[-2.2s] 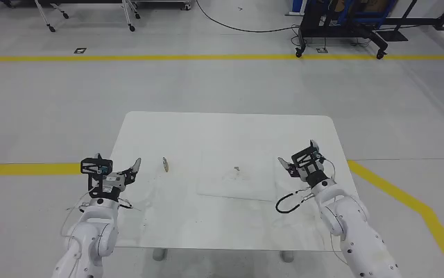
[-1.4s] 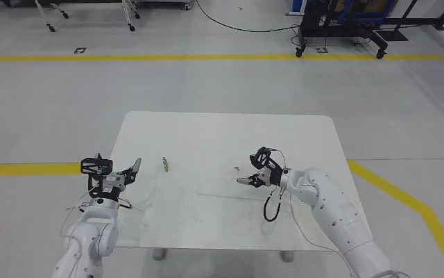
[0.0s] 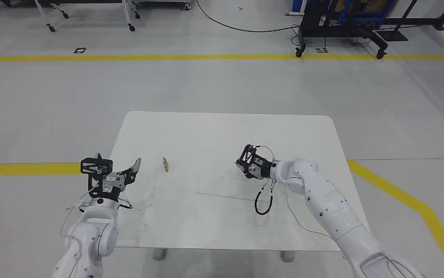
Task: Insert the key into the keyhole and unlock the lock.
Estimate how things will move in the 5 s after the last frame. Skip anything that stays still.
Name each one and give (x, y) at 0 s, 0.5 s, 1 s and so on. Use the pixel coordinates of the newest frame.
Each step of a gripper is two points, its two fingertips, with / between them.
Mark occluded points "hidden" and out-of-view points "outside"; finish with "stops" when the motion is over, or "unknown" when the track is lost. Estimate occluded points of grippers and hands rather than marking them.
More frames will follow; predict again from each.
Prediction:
small silver key: (236, 163) (259, 153) (272, 152) (272, 152) (272, 152) (250, 160) (240, 164) (234, 167) (231, 169) stops
robot's left gripper: (99, 155)/(144, 160) (99, 155)/(144, 160) (99, 155)/(144, 160) (167, 150)/(186, 158) (200, 151)/(190, 146) (211, 158)/(201, 153) (220, 167)/(221, 171) (228, 172)/(229, 173) (231, 175)/(233, 177) (230, 172)/(231, 173) (231, 172)/(231, 173)
robot's right gripper: (237, 164)/(237, 164) (263, 150)/(263, 150) (274, 149)/(274, 149) (274, 149)/(274, 149) (274, 149)/(274, 149) (252, 159)/(252, 159) (241, 161)/(241, 161) (234, 164)/(234, 164) (231, 165)/(231, 164) stops

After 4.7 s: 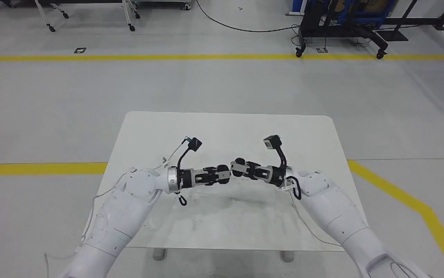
small silver key: (230, 170) (230, 169) (230, 169) (230, 168) (232, 172) (236, 174) (248, 162) (261, 151) (266, 146) stops
robot's left gripper: (231, 174)/(232, 174) (230, 171)/(230, 171) (229, 169)/(230, 169) (228, 171)/(228, 171) (231, 177)/(231, 177) (231, 177)/(231, 177) (227, 170)/(228, 170) (183, 134)/(186, 133) (171, 129)/(181, 132) (146, 159)/(180, 172) (159, 163)/(181, 171)
robot's right gripper: (232, 165)/(232, 165) (231, 167)/(231, 167) (231, 168)/(231, 168) (240, 166)/(238, 164) (236, 171)/(234, 170) (233, 172)/(233, 172) (234, 174)/(234, 174) (269, 146)/(269, 146) stops

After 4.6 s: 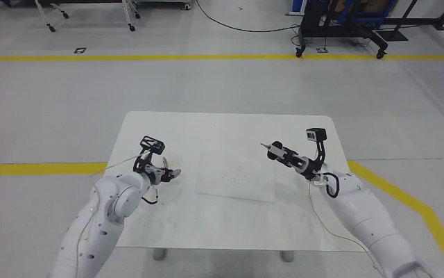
small silver key: (266, 146) (266, 146) (266, 146) (266, 146) (266, 146) (266, 146) (266, 146) (266, 146) (266, 146) (261, 147) (252, 147)
brass padlock: (166, 165) (166, 164) (167, 163) (169, 160) (187, 147) (202, 146) (215, 147) (225, 147) (226, 143) (227, 141) (226, 138)
robot's left gripper: (150, 159)/(183, 172) (159, 162)/(178, 169) (162, 160)/(170, 162) (166, 157)/(167, 157) (182, 142)/(182, 142) (209, 136)/(210, 136) (218, 139)/(218, 139) (230, 144)/(230, 144) (232, 136)/(231, 135) stops
robot's right gripper: (269, 147)/(268, 147) (269, 147)/(268, 147) (269, 147)/(268, 147) (269, 147)/(268, 147) (269, 147)/(268, 147) (269, 147)/(268, 147) (269, 147)/(268, 147) (269, 147)/(268, 147) (269, 147)/(268, 147) (269, 147)/(268, 147) (254, 149)/(254, 149)

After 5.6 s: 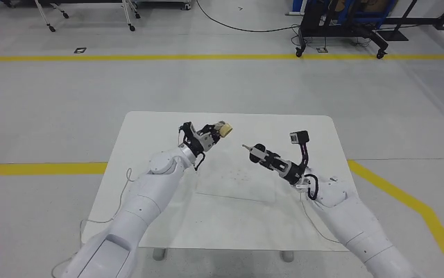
brass padlock: (224, 129) (231, 129) (231, 129) (233, 133) (234, 137) (236, 139) (236, 140) (236, 140) (237, 141) (232, 138) (230, 137)
robot's left gripper: (225, 123)/(225, 122) (231, 124)/(231, 123) (231, 124)/(231, 123) (233, 128)/(233, 127) (236, 132)/(236, 131) (237, 134)/(237, 133) (239, 136)/(239, 136) (237, 134)/(237, 134) (239, 136)/(239, 135) (239, 136)/(239, 136) (229, 131)/(229, 130)

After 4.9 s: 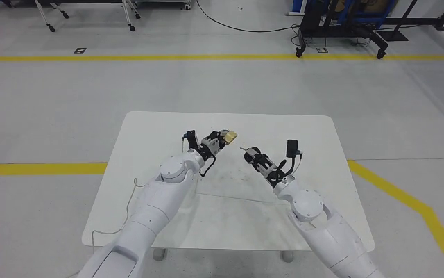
brass padlock: (229, 136) (232, 139) (234, 140) (236, 141) (236, 140) (235, 140) (237, 141) (237, 141) (238, 142) (238, 142) (234, 138)
robot's left gripper: (229, 131)/(229, 130) (232, 133)/(232, 132) (234, 134)/(234, 134) (236, 135)/(236, 135) (236, 134)/(236, 134) (236, 135)/(236, 134) (237, 135)/(237, 135) (237, 135)/(237, 135) (239, 136)/(239, 135) (240, 137)/(240, 137) (234, 131)/(234, 130)
robot's right gripper: (247, 149)/(248, 149) (255, 143)/(256, 143) (247, 148)/(248, 148) (247, 147)/(248, 147) (248, 147)/(248, 147) (247, 148)/(247, 148) (248, 147)/(248, 147) (247, 147)/(248, 147) (247, 147)/(247, 147) (246, 147)/(247, 148) (243, 143)/(256, 158)

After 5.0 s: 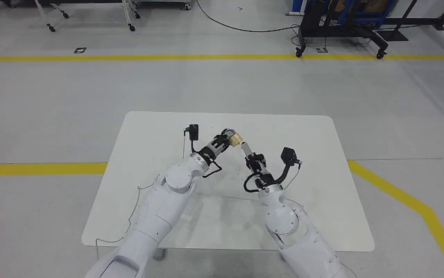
small silver key: (241, 144) (242, 147) (243, 149) (244, 149) (244, 150) (245, 150) (245, 149) (245, 147) (245, 146) (247, 148) (249, 150)
brass padlock: (234, 138) (236, 140) (237, 142) (238, 144) (239, 145) (240, 146) (239, 143) (238, 140) (239, 139) (240, 140) (243, 143)
robot's left gripper: (234, 131)/(234, 130) (234, 130)/(234, 130) (236, 136)/(236, 135) (241, 139)/(241, 139) (242, 140)/(242, 140) (244, 142)/(244, 142) (242, 138)/(242, 138) (238, 132)/(238, 132) (239, 131)/(239, 131) (241, 133)/(241, 133) (243, 135)/(243, 134)
robot's right gripper: (243, 143)/(256, 158) (245, 149)/(248, 161) (247, 152)/(247, 153) (240, 154)/(240, 154) (250, 150)/(250, 150) (245, 149)/(245, 149) (246, 148)/(246, 148) (256, 146)/(254, 152) (259, 143)/(245, 161) (249, 144)/(243, 153) (246, 150)/(246, 151)

